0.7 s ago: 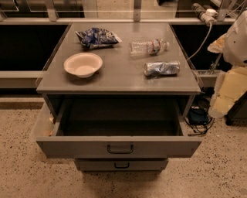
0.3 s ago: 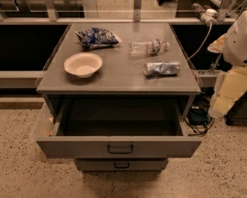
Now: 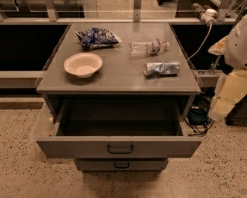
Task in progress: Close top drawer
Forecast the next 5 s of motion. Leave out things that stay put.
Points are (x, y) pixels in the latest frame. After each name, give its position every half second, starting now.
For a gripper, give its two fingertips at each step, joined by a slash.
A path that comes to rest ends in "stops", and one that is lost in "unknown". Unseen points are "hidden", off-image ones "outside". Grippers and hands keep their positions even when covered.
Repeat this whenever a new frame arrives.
grey drawer with black handle: (119, 128) (119, 128) (119, 128) (119, 128) (119, 128) (119, 128) (119, 128) (120, 127) (120, 123) (120, 121) (120, 120)
white gripper with yellow fingers: (214, 118)/(209, 51) (206, 150)/(208, 89) (195, 172)/(198, 128) (185, 177)/(187, 159) (186, 169)/(186, 164) (178, 167)/(179, 163) (171, 159)/(172, 156) (165, 150)/(166, 147) (162, 142)/(163, 139) (161, 137)/(162, 134) (157, 135)/(158, 132)

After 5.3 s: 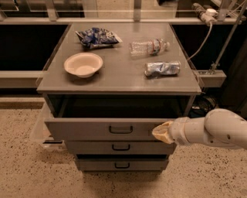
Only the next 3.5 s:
white gripper with yellow fingers: (152, 133)/(154, 130) (147, 126)/(149, 123) (152, 124)/(153, 121) (161, 125)/(162, 122) (164, 125)/(166, 122) (165, 125)/(167, 122) (167, 134)/(179, 114) (169, 142)/(192, 106)

